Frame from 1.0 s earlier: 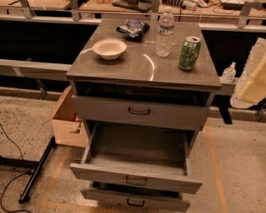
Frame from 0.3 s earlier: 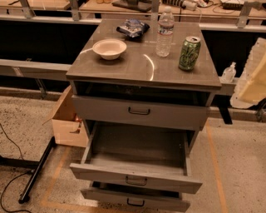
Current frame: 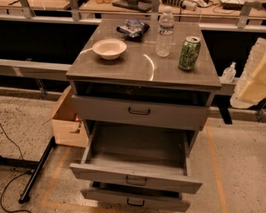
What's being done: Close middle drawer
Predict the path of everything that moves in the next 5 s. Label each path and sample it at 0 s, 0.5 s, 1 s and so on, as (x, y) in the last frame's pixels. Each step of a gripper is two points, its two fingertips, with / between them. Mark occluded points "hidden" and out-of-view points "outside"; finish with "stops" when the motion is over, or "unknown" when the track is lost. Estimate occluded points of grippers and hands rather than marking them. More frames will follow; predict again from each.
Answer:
robot gripper: (233, 104)/(243, 104) (230, 105)/(239, 91) (220, 107)/(228, 53) (210, 113)/(213, 95) (197, 132)/(199, 127) (187, 151)/(188, 146) (183, 157)/(185, 152) (182, 171)/(183, 166) (177, 184)/(179, 179) (172, 188)/(174, 184) (170, 188)/(172, 184)

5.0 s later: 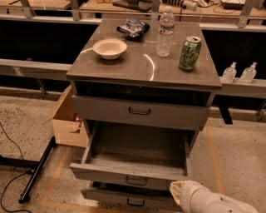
gray drawer with black handle: (138, 155) (138, 155) (138, 155) (138, 153) (138, 152) (138, 149) (139, 144) (140, 138) (140, 133) (141, 129) (141, 126)
robot gripper: (170, 188)/(172, 184) (170, 191)/(171, 187) (168, 193)/(169, 188) (167, 189)/(169, 186) (167, 186)/(169, 183) (166, 182)/(168, 179) (163, 175)/(165, 172) (160, 167)/(162, 164) (158, 160)/(160, 156) (156, 155)/(158, 152) (154, 151)/(156, 147)

